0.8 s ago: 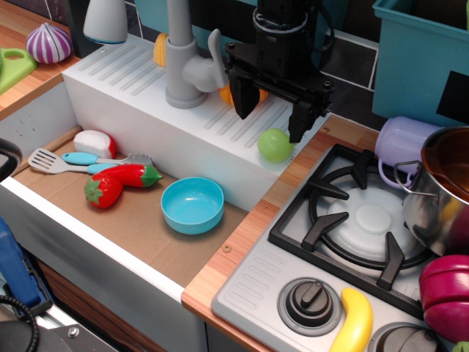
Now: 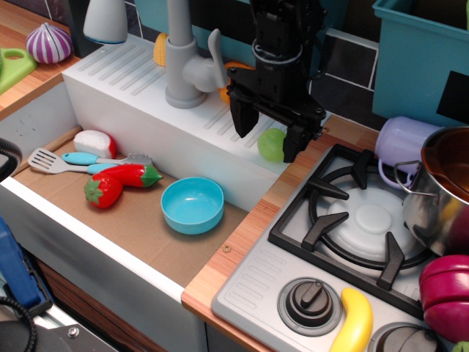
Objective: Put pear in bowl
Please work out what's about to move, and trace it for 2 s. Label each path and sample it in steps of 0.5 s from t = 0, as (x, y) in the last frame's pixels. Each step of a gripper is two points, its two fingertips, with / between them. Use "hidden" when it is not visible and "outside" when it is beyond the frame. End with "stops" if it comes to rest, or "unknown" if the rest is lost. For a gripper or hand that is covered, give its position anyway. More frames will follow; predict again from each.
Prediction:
green toy pear: (276, 145) (276, 144) (267, 139) (231, 147) (200, 145)
black robot gripper: (242, 136)/(288, 161) (251, 140)/(289, 161) (250, 138)/(282, 155) (213, 144)/(246, 164) (184, 142)/(215, 163)

